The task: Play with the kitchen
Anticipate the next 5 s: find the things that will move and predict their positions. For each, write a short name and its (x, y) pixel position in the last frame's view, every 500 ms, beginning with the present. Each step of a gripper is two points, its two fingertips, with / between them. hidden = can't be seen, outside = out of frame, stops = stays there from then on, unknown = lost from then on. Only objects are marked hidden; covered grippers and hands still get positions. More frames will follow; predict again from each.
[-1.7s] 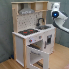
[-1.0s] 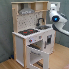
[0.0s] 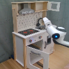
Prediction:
gripper: (44, 20)/(46, 26) (45, 25)/(47, 30) (46, 29)/(48, 33) (47, 31)/(50, 35) (48, 32)/(51, 36) (49, 33)/(51, 37) (49, 34)/(52, 38) (49, 35)/(51, 39) (47, 36)/(49, 39) (46, 35)/(48, 39) (44, 35)/(46, 39)

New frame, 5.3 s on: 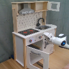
gripper: (42, 35)/(44, 39) (41, 35)/(43, 39) (40, 36)/(42, 40) (40, 37)/(41, 38) (40, 37)/(40, 37) stops

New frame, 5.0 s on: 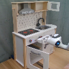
gripper: (40, 37)/(40, 37) (39, 38)/(41, 37) (38, 38)/(42, 37) (38, 37)/(42, 37) (39, 37)/(43, 38) (40, 33)/(44, 34) (42, 27)/(46, 28) (46, 21)/(49, 23) (50, 16)/(53, 19) (54, 13)/(57, 16) (58, 10)/(61, 14)

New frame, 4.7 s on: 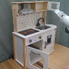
gripper: (55, 12)/(58, 15) (59, 9)/(61, 14) (61, 8)/(63, 13) (63, 7)/(65, 13) (65, 7)/(67, 12) (67, 6)/(68, 12) outside outside outside outside outside

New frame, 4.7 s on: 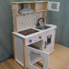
gripper: outside outside outside outside outside outside outside outside (68, 6)/(68, 6) (64, 5)/(64, 5) (59, 6)/(59, 6)

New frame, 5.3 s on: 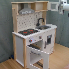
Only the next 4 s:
white toy microwave door: (53, 6) (51, 7) (49, 7) (46, 7) (44, 7) (42, 6) stops
gripper: (57, 6)/(57, 6) (53, 6)/(53, 6) (49, 6)/(49, 6) (46, 6)/(46, 6) (43, 6)/(43, 6) (40, 6)/(40, 6) (40, 5)/(40, 5) (41, 6)/(41, 6) (41, 3)/(43, 9)

